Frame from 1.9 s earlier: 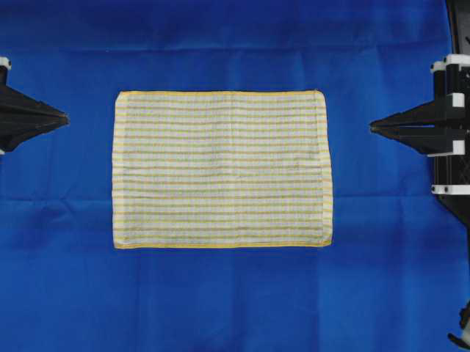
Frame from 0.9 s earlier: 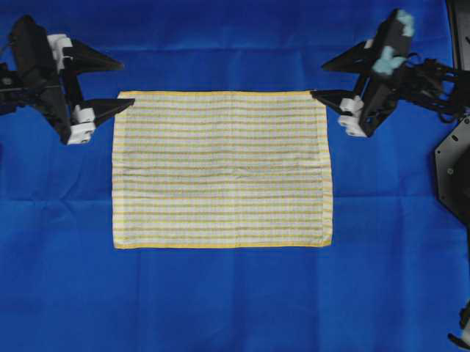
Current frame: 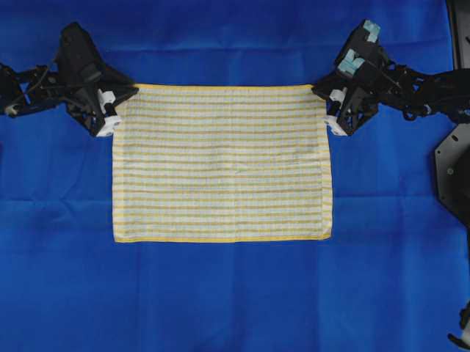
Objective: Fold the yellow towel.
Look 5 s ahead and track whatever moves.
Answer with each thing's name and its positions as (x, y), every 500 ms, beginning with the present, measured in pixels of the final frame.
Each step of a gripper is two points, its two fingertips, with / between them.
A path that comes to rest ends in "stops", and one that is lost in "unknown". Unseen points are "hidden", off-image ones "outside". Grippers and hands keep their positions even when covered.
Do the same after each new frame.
yellow checked towel: (222, 164) (222, 162) (223, 160) (223, 175) (222, 188) (222, 199) stops
robot's left gripper: (130, 84)/(134, 92) (133, 87)/(134, 90) (134, 84)/(136, 87) (133, 114)/(134, 117) (127, 161)/(127, 165) (125, 196)/(124, 200) (128, 201)/(128, 205) (131, 184)/(128, 225) (135, 148)/(137, 187) (128, 138)/(132, 175) (124, 154)/(126, 167)
robot's right gripper: (316, 90)/(321, 84) (317, 87)/(321, 82) (321, 81)/(325, 76) (323, 102)/(327, 97) (328, 161)/(330, 154) (329, 197)/(330, 189) (324, 207)/(325, 199) (323, 231)/(326, 190) (315, 180)/(326, 145) (316, 169)/(330, 138) (318, 167)/(326, 149)

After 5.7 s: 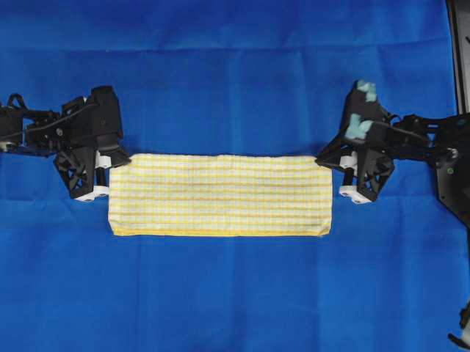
yellow checked towel: (220, 195) (222, 173) (226, 152) (236, 143) (258, 128) (277, 129) (294, 132) (284, 128) (246, 143) (241, 145) (233, 148)
robot's left gripper: (128, 157)/(128, 161) (116, 146)/(116, 151) (99, 143)/(99, 148) (122, 179)/(122, 184) (207, 214)/(206, 219) (280, 229)/(280, 235) (307, 232)/(306, 238) (288, 232)/(287, 237) (236, 233)/(235, 238) (229, 235)/(228, 241) (229, 200)/(227, 237)
robot's right gripper: (318, 162)/(320, 156) (332, 152)/(333, 146) (341, 150)/(342, 144) (332, 94)/(335, 89) (314, 33)/(318, 28) (279, 11)/(283, 6) (295, 13)/(299, 8) (284, 20)/(288, 15) (232, 27)/(235, 22) (226, 34)/(230, 28) (222, 50)/(238, 17)

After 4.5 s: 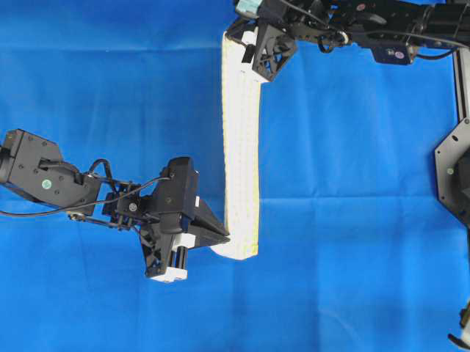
yellow checked towel: (241, 145) (233, 148) (225, 150) (218, 153) (218, 153) (218, 153) (218, 150) (219, 144) (220, 139) (220, 157) (220, 176)
robot's left gripper: (229, 235)/(228, 241) (229, 200)/(227, 237) (202, 126)/(207, 168) (183, 114)/(188, 156) (180, 68)/(192, 108) (179, 36)/(197, 69) (188, 35)/(201, 54) (198, 46)/(201, 50) (193, 40)/(196, 44) (193, 69)/(195, 73) (192, 160)/(193, 165)
robot's right gripper: (226, 34)/(230, 28) (222, 50)/(238, 17) (269, 91)/(282, 53) (289, 116)/(299, 77) (272, 73)/(289, 40) (251, 60)/(270, 33) (247, 58)/(260, 43) (252, 51)/(256, 46) (253, 41)/(257, 36) (252, 68)/(256, 62) (254, 146)/(257, 140)

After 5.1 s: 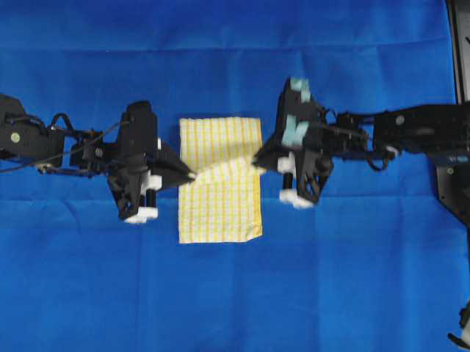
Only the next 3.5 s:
robot's left gripper: (191, 173)/(192, 179) (188, 209)/(188, 214) (192, 211)/(192, 226) (187, 200)/(184, 233) (139, 169)/(135, 204) (91, 149)/(85, 186) (65, 143)/(59, 179) (64, 144)/(58, 180)
robot's right gripper: (254, 162)/(256, 155) (251, 201)/(252, 194) (247, 216)/(248, 209) (249, 237)/(254, 195) (310, 202)/(309, 158) (376, 193)/(370, 148) (385, 186)/(380, 143) (385, 186)/(380, 143)

